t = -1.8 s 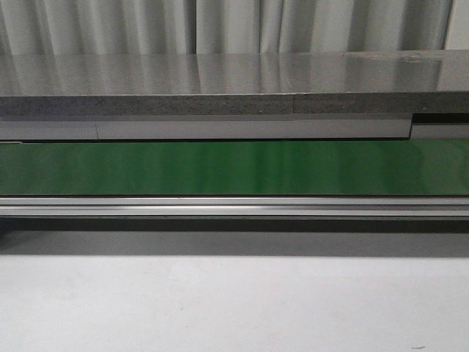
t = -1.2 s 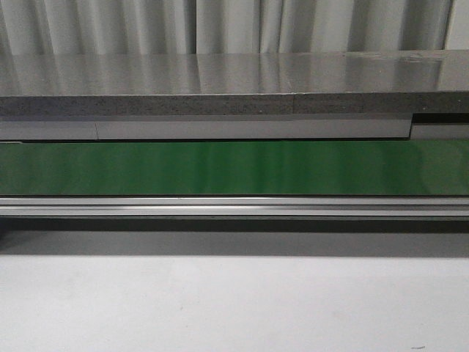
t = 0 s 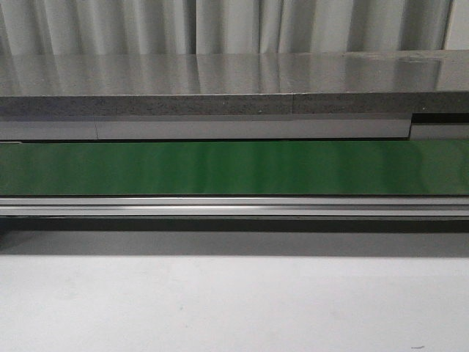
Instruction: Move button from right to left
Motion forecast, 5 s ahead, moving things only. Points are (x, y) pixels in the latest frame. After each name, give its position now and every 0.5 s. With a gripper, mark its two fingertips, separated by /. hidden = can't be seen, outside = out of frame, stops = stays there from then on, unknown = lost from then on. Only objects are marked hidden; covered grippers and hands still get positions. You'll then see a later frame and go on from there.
yellow push button with black body: hidden hidden hidden (468, 138) (462, 142) (441, 148) (407, 148) (375, 148) (343, 149) (311, 149) (278, 149)

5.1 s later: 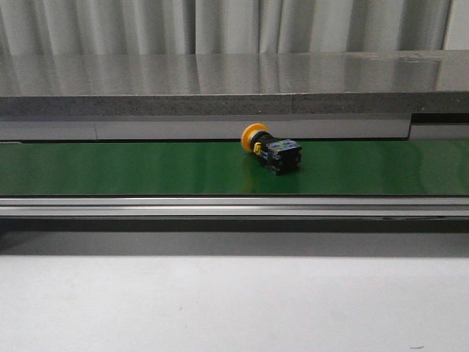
yellow push button with black body: (272, 149) (242, 150) (210, 150) (177, 150) (146, 150) (114, 150) (85, 149) (57, 145) (47, 130) hidden hidden
black robot gripper: outside outside outside outside (0, 69)/(29, 52) (26, 106)/(108, 90) (39, 135)/(116, 124) (35, 159)/(102, 155) (29, 142)/(74, 142) outside outside

